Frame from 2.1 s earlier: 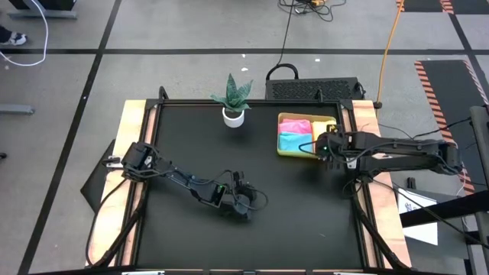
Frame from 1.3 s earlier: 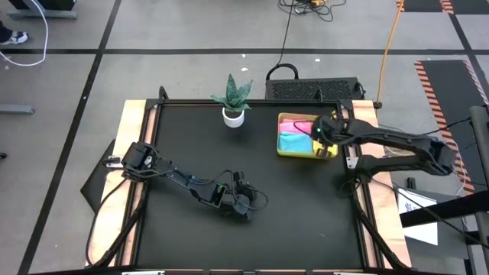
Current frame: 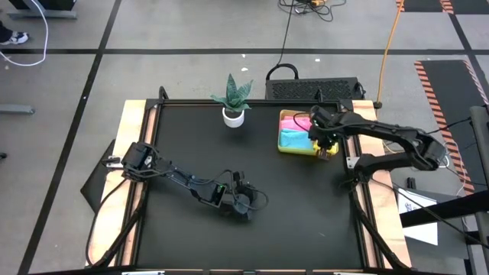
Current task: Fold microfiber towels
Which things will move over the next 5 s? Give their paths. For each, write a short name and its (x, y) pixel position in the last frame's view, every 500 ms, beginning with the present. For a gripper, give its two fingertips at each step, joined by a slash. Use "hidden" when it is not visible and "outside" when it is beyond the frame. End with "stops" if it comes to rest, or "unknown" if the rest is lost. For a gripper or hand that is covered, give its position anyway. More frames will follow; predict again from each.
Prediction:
yellow basket: (309, 133) (312, 134) (312, 134) (313, 134) (313, 133) (313, 128) (313, 123) (314, 120) stops
yellow microfiber towel: (325, 135) (329, 135) (329, 135) (330, 135) (330, 134) (330, 129) (329, 124) (330, 121) stops
pink microfiber towel: (296, 124) (300, 125) (300, 125) (301, 125) (301, 124) (301, 119) (301, 113) stops
blue microfiber towel: (296, 139) (300, 141) (300, 141) (301, 140) (302, 140) (301, 134) (300, 128) stops
left gripper: (236, 209)/(235, 205) (236, 209)/(235, 205) (236, 209)/(235, 205) (236, 209)/(235, 205) (236, 209)/(235, 205) (236, 209)/(235, 205) (236, 209)/(235, 205) (231, 204)/(231, 200) (218, 189)/(218, 186) (198, 167)/(198, 165) (191, 160)/(191, 159)
right gripper: (322, 142)/(322, 138) (328, 137)/(329, 133) (326, 135)/(328, 132) (322, 142)/(324, 138) (319, 151)/(320, 147) (316, 149)/(317, 145) (313, 146)/(315, 143) (304, 155)/(304, 152) (295, 170)/(295, 168) (295, 183)/(295, 181) (301, 182)/(301, 180)

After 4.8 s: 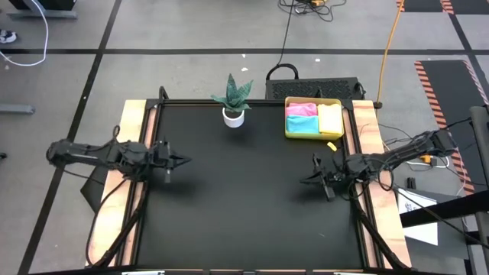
right gripper: (300, 182)/(300, 180) (303, 182)/(303, 180) (306, 179)/(306, 177) (306, 176)/(306, 174) (306, 175)/(306, 173) (306, 171)/(306, 170) (307, 168)/(307, 166) (307, 167)/(307, 165) (305, 162)/(305, 160) stops

